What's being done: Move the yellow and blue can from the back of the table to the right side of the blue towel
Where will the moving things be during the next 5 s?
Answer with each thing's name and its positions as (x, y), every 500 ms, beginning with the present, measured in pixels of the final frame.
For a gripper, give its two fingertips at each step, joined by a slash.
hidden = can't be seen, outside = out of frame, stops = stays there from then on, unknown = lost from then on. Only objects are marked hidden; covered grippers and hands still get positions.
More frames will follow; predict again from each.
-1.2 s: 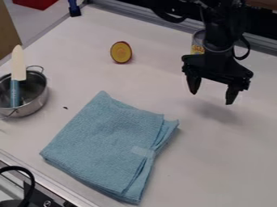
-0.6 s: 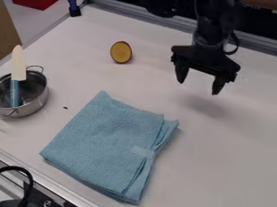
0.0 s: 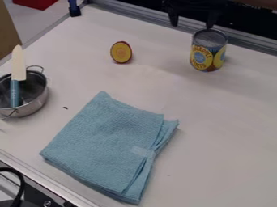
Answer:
yellow and blue can: (209, 50) (209, 50) (209, 50) (210, 51) (212, 59) (224, 78) (225, 99) (214, 122) (206, 135) (201, 145) (196, 156)
black robot gripper: (175, 26)/(209, 28) outside (186, 22)/(217, 19) (193, 37)/(222, 36) (194, 50)/(226, 49) (206, 69)/(240, 72) (208, 87)/(245, 95) (201, 105)/(238, 119) (200, 107)/(238, 121) (203, 104)/(241, 118) (205, 102)/(243, 114)

